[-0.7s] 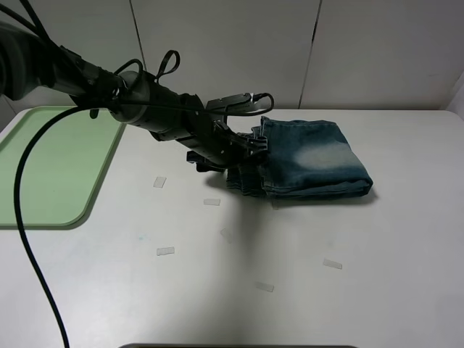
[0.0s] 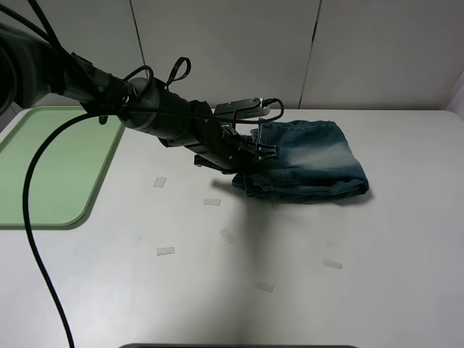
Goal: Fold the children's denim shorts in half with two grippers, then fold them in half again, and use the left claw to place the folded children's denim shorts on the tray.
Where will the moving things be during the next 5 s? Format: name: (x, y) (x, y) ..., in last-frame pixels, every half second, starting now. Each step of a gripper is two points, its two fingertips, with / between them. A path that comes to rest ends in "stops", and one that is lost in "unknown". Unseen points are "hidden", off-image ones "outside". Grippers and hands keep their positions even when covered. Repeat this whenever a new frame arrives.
folded denim shorts: (301, 162) (296, 162) (261, 163) (188, 160) (115, 156) (70, 147) (56, 147) (51, 147) stops
left black gripper: (265, 161)/(258, 172) (257, 157)/(250, 167) (220, 146)/(213, 152) (151, 129)/(144, 135) (77, 126)/(70, 131) (27, 124)/(20, 130) (16, 131)/(8, 136) (14, 131)/(7, 138) (16, 130)/(9, 138) (17, 132)/(6, 137) (18, 138)/(0, 136)

